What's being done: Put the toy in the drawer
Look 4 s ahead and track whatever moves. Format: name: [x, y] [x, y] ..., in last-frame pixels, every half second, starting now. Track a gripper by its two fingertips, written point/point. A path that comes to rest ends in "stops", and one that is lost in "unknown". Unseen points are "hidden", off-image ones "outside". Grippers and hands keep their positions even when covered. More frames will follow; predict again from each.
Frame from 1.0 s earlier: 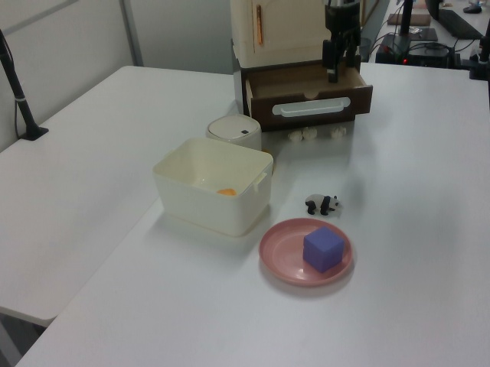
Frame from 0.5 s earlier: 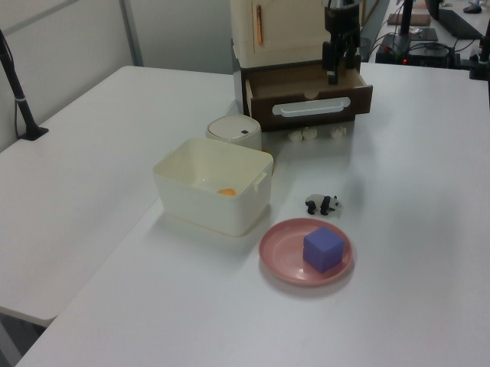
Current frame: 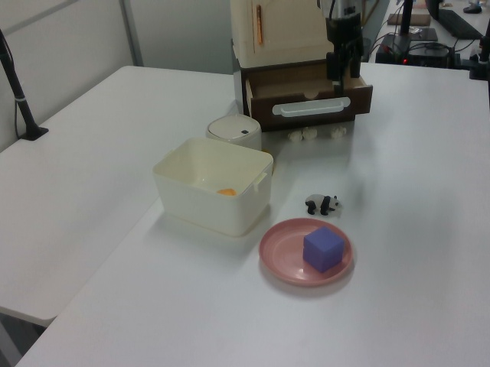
panda toy: [322, 204] [322, 204] [322, 204] [322, 204] [319, 175] [332, 73] [322, 53] [313, 87] [312, 100]
gripper: [355, 79]/[340, 94] [355, 112]/[346, 130] [337, 165]/[331, 187] [335, 191]/[329, 212] [327, 180]/[322, 190] [340, 79]/[333, 84] [329, 62]/[322, 68] [324, 61]/[317, 71] [331, 62]/[317, 76]

